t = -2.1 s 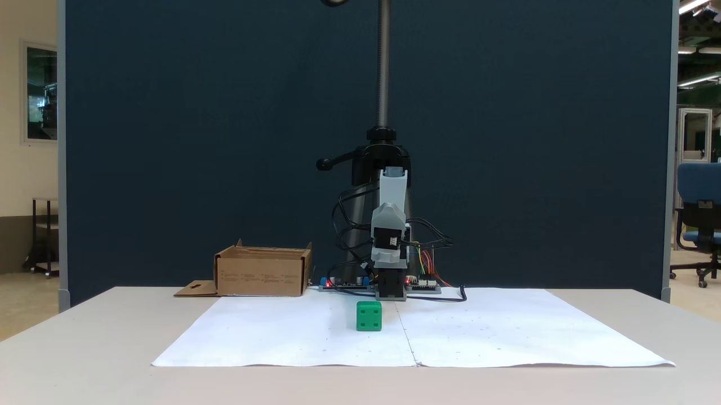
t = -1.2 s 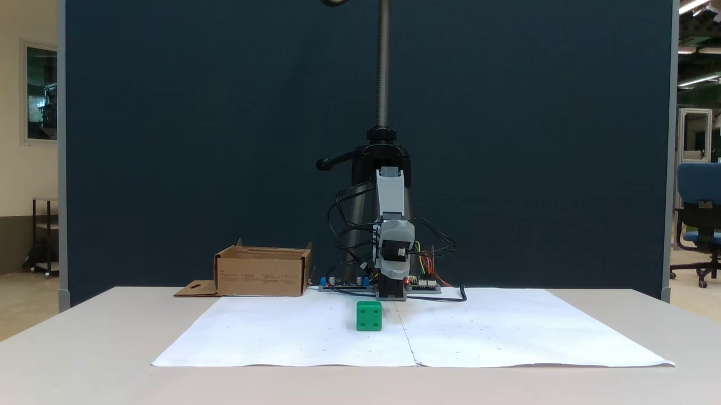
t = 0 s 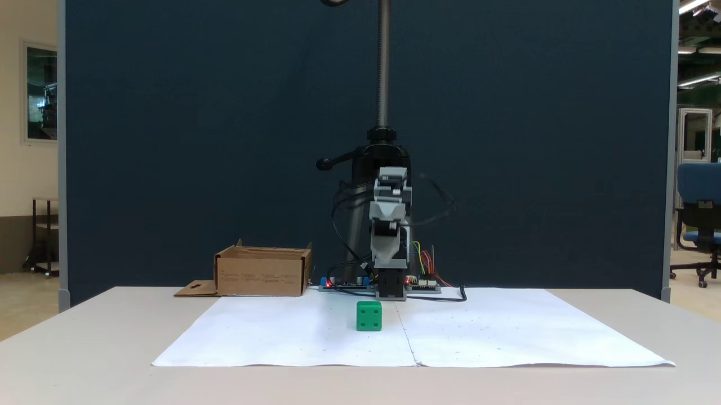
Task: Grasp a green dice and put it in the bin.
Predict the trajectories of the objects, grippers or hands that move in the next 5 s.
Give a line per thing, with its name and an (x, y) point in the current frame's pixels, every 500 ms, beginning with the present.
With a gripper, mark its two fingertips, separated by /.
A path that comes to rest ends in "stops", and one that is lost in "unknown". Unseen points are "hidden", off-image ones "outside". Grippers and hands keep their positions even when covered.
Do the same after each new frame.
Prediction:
green dice: (370, 316) (370, 316) (370, 316) (370, 316) (370, 316) (370, 316) (370, 316) (370, 316) (370, 316) (369, 316) (355, 298)
gripper: (391, 206)/(390, 239) (398, 254)/(396, 266) (392, 272)/(389, 279) (380, 300)/(378, 299) (367, 308)/(368, 306) (367, 313)/(369, 309) (372, 323)/(372, 316) (370, 333)/(371, 324) (367, 337)/(368, 329) (365, 338)/(366, 333) (347, 327)/(350, 324)

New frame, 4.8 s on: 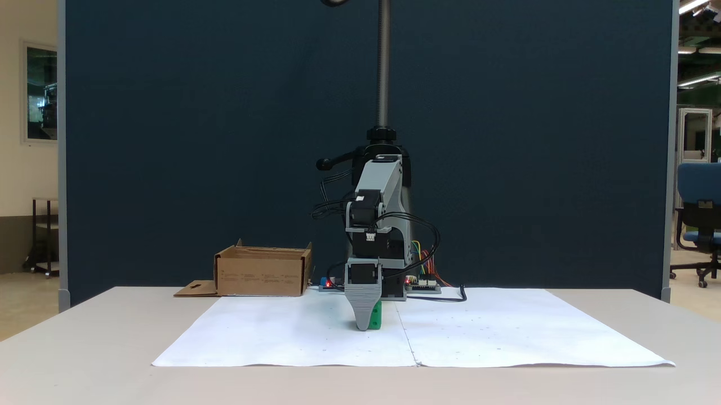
green dice: (368, 315) (339, 278) (311, 264) (283, 249) (255, 235) hidden hidden hidden hidden hidden hidden
gripper: (363, 337)/(364, 333) (318, 283)/(324, 288) (244, 211)/(256, 223) (225, 206)/(238, 217) (231, 230)/(244, 238) (220, 236)/(245, 249) (209, 194)/(230, 216) (290, 157)/(303, 192) (391, 210)/(391, 243) (398, 243)/(397, 275) (402, 241)/(400, 275)

